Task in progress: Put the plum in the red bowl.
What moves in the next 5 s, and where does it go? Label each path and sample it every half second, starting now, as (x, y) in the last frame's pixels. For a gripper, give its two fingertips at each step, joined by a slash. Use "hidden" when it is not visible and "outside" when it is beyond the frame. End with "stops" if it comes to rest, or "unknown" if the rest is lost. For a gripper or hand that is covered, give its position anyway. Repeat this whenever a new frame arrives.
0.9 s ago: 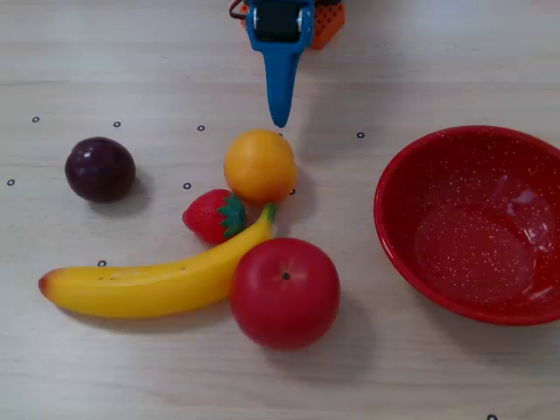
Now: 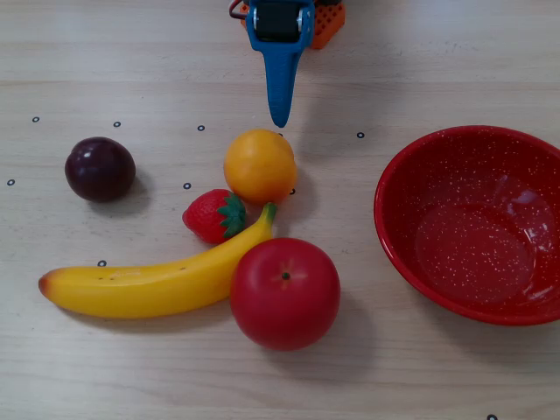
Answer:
dark purple plum: (100, 170) (100, 170) (100, 170) (100, 170) (100, 170) (100, 170) (99, 170) (97, 173) (95, 176) (90, 165) (118, 128)
blue robot gripper: (280, 124)/(280, 118) (280, 113)/(280, 107) (265, 99)/(266, 94) (186, 84)/(191, 79) (111, 117)/(124, 101) (84, 162)/(110, 111) (81, 186)/(106, 133) (79, 204)/(103, 149) (78, 207)/(101, 153) (73, 197)/(97, 143) (101, 160)/(122, 108)

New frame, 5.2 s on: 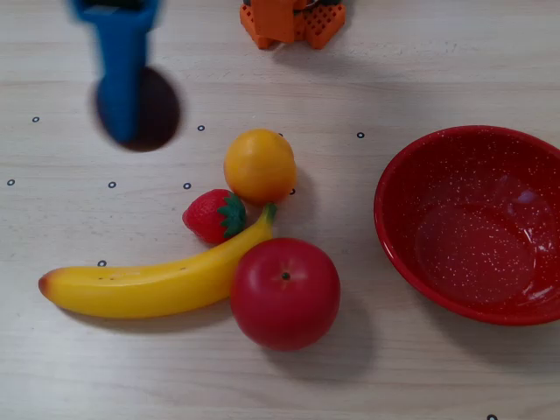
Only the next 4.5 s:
dark purple plum: (138, 108) (393, 65) (493, 120) (502, 207) (506, 211) (514, 206) (527, 234) (524, 227) (525, 223) (531, 236)
blue robot gripper: (123, 140)/(141, 90) (418, 88)/(371, 55) (532, 144)/(457, 106) (540, 193)/(473, 154) (426, 121)/(399, 105) (302, 41)/(301, 38) (271, 39)/(271, 36) (271, 89)/(271, 84) (271, 121)/(272, 115) (270, 125)/(271, 119)

